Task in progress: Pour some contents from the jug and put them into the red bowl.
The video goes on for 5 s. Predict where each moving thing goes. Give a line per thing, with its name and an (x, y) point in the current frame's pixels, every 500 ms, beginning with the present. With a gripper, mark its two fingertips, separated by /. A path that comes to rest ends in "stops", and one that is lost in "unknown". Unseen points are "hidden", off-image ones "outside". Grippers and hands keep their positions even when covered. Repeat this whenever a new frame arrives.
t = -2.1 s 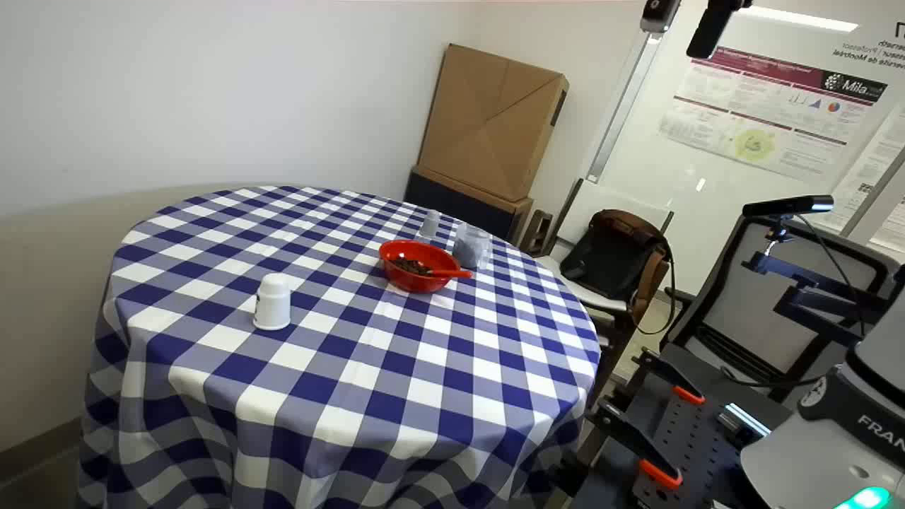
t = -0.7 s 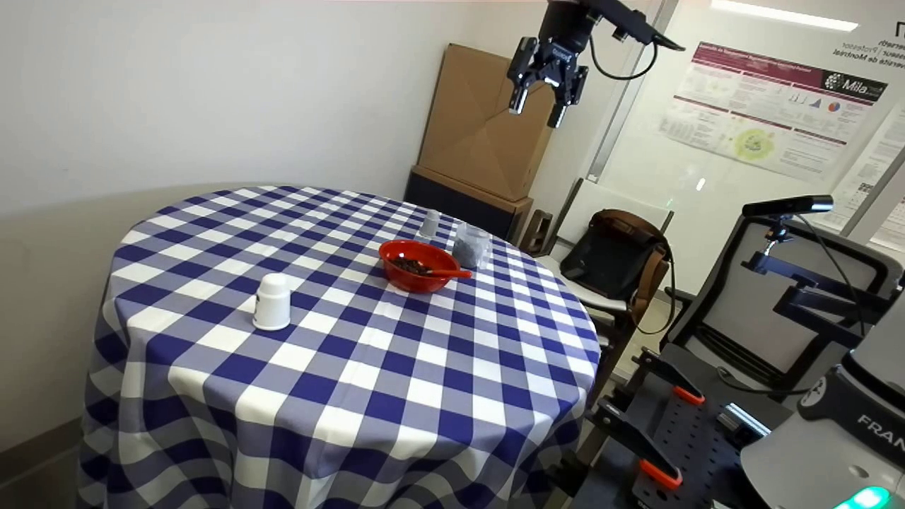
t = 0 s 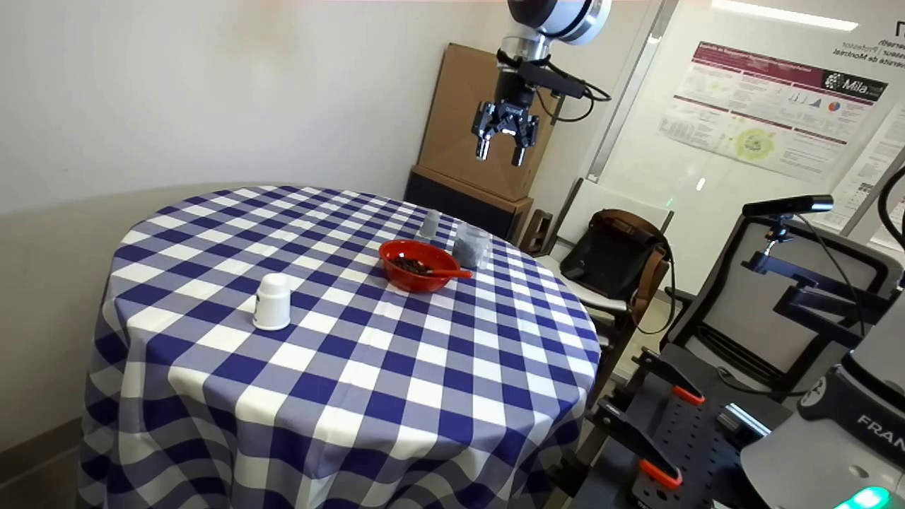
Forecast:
clear plastic measuring jug: (472, 247) (472, 247) (472, 247) (472, 247) (472, 247) (471, 247) (470, 246) (467, 242) (465, 210) (459, 179) (450, 153)
gripper: (515, 165)/(483, 161) (510, 192)/(480, 191) (510, 212)/(481, 212) (513, 230)/(484, 232) (506, 236)/(477, 238) (500, 242)/(475, 244) (490, 246)/(482, 247) (489, 243)/(481, 243) (490, 210)/(483, 211) (494, 168)/(491, 171) (480, 138)/(481, 142)

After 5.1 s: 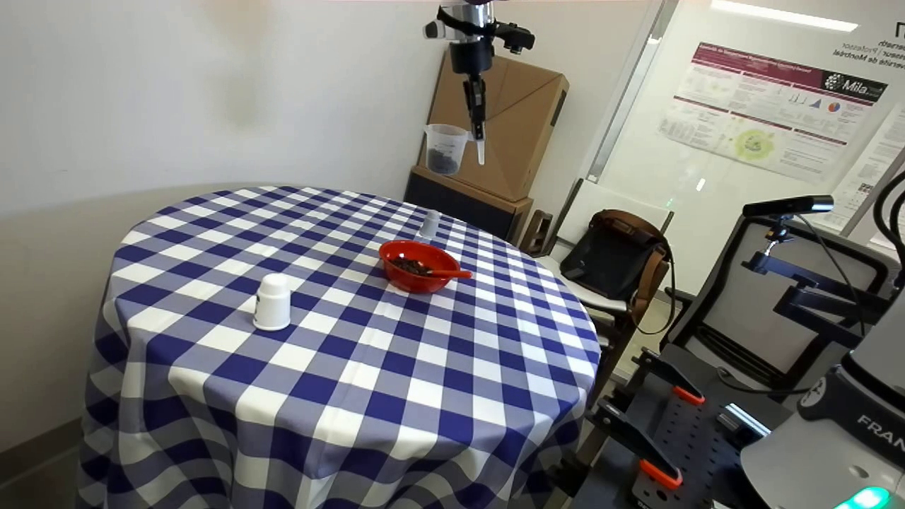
gripper: (478, 135)/(480, 139) (477, 121)/(482, 126) (479, 123)/(487, 128) (474, 130)/(483, 136) (467, 124)/(477, 130) (459, 126)/(469, 132) (451, 122)/(462, 128) (450, 116)/(462, 122) (449, 108)/(461, 114) stops

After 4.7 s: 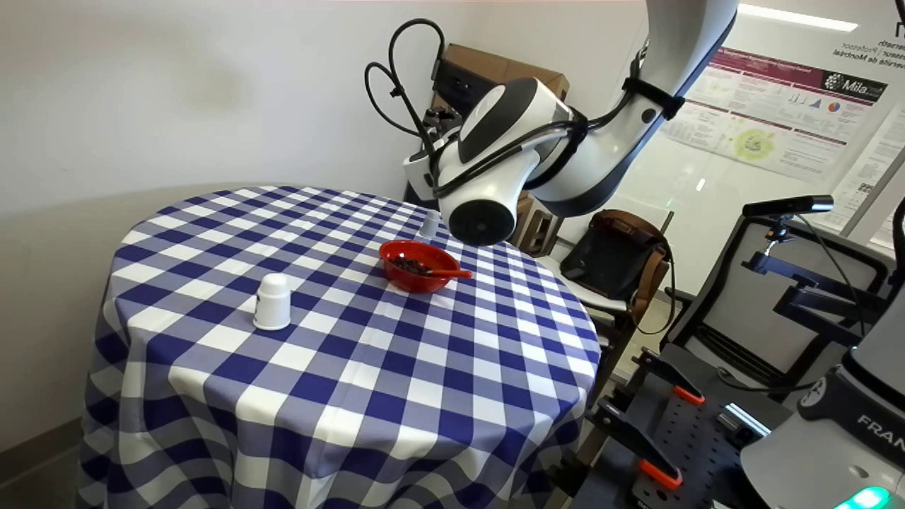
gripper: (447, 107)/(460, 113) (447, 107)/(460, 113) (448, 109)/(460, 114) (448, 109)/(460, 114) (450, 111)/(462, 116) (450, 110)/(462, 115) (451, 110)/(463, 115) (462, 116)/(473, 121) (469, 123)/(480, 129) (476, 128)/(486, 136) (484, 151)/(493, 160)

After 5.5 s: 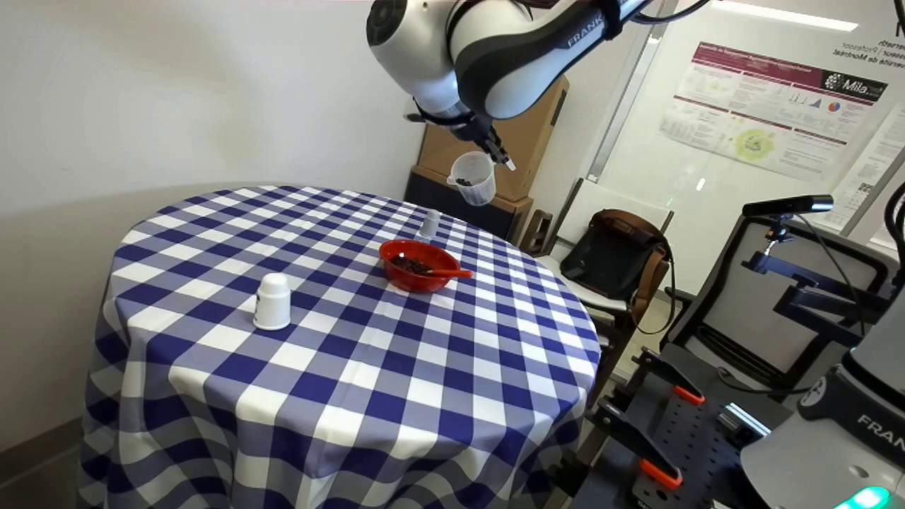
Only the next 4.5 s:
clear plastic measuring jug: (475, 178) (486, 180) (493, 184) (481, 196) (476, 206) (480, 224) (485, 239) (488, 249) stops
gripper: (496, 149)/(502, 158) (517, 148)/(520, 155) (523, 167)/(522, 171) (510, 188)/(505, 189) (500, 204)/(493, 204) (504, 225)/(497, 225) (509, 245)/(502, 246) (516, 246)/(497, 248) (513, 188)/(485, 186) (495, 135)/(464, 129)

